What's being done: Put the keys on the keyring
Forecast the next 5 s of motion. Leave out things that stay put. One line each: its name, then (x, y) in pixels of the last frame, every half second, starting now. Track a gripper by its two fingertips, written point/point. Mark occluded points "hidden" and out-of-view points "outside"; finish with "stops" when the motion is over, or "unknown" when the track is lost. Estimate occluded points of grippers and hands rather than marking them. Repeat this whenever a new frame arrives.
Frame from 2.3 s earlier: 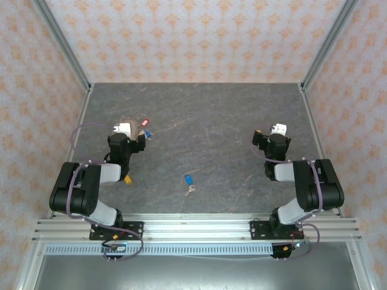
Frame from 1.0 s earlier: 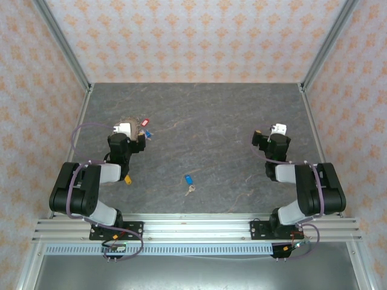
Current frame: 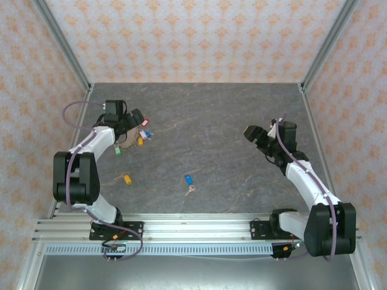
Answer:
metal keyring plate with tagged keys: (128, 134) (128, 134) (127, 134) (159, 143) (190, 152) stops
robot's left gripper: (120, 126)/(138, 117) (128, 130)/(142, 122) (131, 133)/(144, 126) (164, 139)/(177, 135) (192, 150)/(205, 150) (170, 143)/(182, 139) (171, 148)/(179, 144) (175, 150)/(181, 148) (177, 149)/(182, 147) (180, 147)/(186, 146) (180, 147)/(189, 145)
robot's right gripper: (247, 131)/(257, 139) (241, 133)/(249, 140) (235, 135)/(243, 142) (230, 139)/(238, 147) (230, 142)/(237, 148) (209, 130)/(215, 133) (189, 129)/(197, 128) (189, 136)/(197, 133) (194, 139)/(200, 136) (203, 142)/(206, 141) (206, 141)/(206, 141)

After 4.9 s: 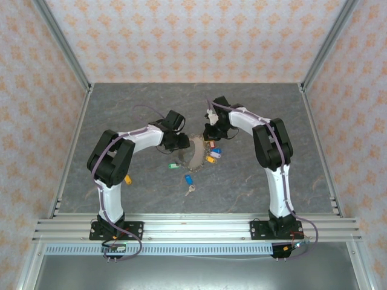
metal keyring plate with tagged keys: (192, 153) (192, 149) (190, 147) (190, 146) (193, 142) (190, 130) (183, 127) (184, 121) (184, 124) (183, 127) (184, 129)
robot's left gripper: (180, 147)/(187, 145) (175, 145)/(189, 141) (176, 142)/(188, 137) (183, 140)/(188, 138) (188, 137)/(189, 137) (189, 119)/(189, 119) (180, 121)/(180, 122) (185, 113)/(185, 113) (185, 117)/(185, 117) (185, 119)/(185, 119) (186, 121)/(186, 121)
robot's right gripper: (205, 141)/(206, 141) (207, 139)/(207, 139) (205, 138)/(205, 138) (205, 136)/(205, 136) (207, 133)/(208, 134) (223, 126)/(235, 124) (214, 136)/(219, 134) (204, 146)/(206, 143) (192, 150)/(194, 147) (184, 147)/(186, 144) (181, 143)/(183, 139)

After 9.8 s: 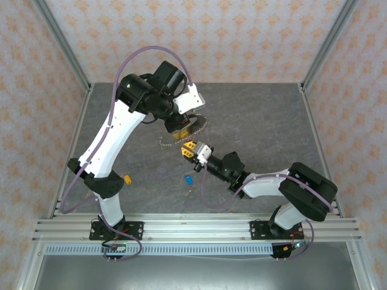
robot's left gripper: (186, 123)/(186, 123) (186, 123)/(186, 123) (186, 123)/(186, 123) (186, 123)/(186, 123) (186, 123)/(186, 123) (186, 123)/(186, 123) (186, 124)/(186, 124) (186, 124)/(186, 124) (185, 123)/(185, 124) (184, 124)/(184, 124) (178, 119)/(178, 119)
robot's right gripper: (182, 147)/(184, 145) (183, 152)/(185, 148) (180, 146)/(182, 143) (181, 144)/(183, 141) (181, 145)/(184, 142) (181, 145)/(184, 141) (181, 145)/(184, 141) (179, 143)/(181, 140) (179, 141)/(181, 139) (180, 140)/(180, 140) (186, 141)/(186, 141)

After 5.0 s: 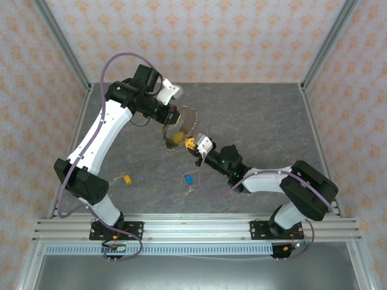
metal keyring plate with tagged keys: (180, 128) (179, 134) (178, 144) (180, 142) (183, 142) (184, 145) (183, 143) (182, 142) (183, 147) stops
robot's left gripper: (178, 119)/(178, 119) (171, 132)/(176, 133) (163, 145)/(172, 144) (155, 147)/(167, 145) (165, 144)/(171, 143) (180, 144)/(181, 144) (176, 144)/(181, 143) (177, 141)/(181, 141) (171, 146)/(176, 146) (181, 149)/(183, 149) (182, 148)/(184, 148)
robot's right gripper: (187, 141)/(187, 141) (187, 145)/(187, 145) (185, 149)/(185, 149) (189, 144)/(189, 144) (187, 151)/(187, 151) (189, 153)/(189, 153) (189, 149)/(189, 149) (189, 142)/(189, 142) (193, 158)/(193, 158) (195, 154)/(195, 154) (195, 144)/(195, 144)

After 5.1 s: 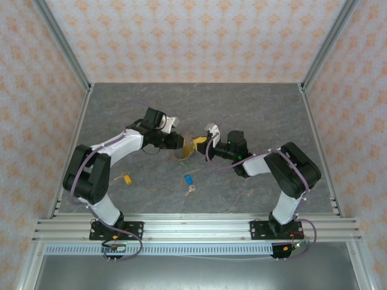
metal keyring plate with tagged keys: (185, 147) (181, 150) (177, 152) (178, 153) (183, 157) stops
robot's left gripper: (180, 144)/(184, 144) (174, 136)/(177, 135) (176, 146)/(177, 146) (171, 131)/(175, 130) (169, 140)/(173, 144) (175, 146)/(179, 151) (178, 143)/(181, 148) (181, 146)/(182, 149) (181, 144)/(183, 147) stops
robot's right gripper: (194, 142)/(194, 142) (191, 141)/(191, 141) (184, 143)/(184, 143) (181, 147)/(181, 147) (184, 146)/(184, 146) (183, 143)/(183, 143) (184, 147)/(184, 147) (183, 145)/(183, 145) (184, 144)/(184, 144) stops

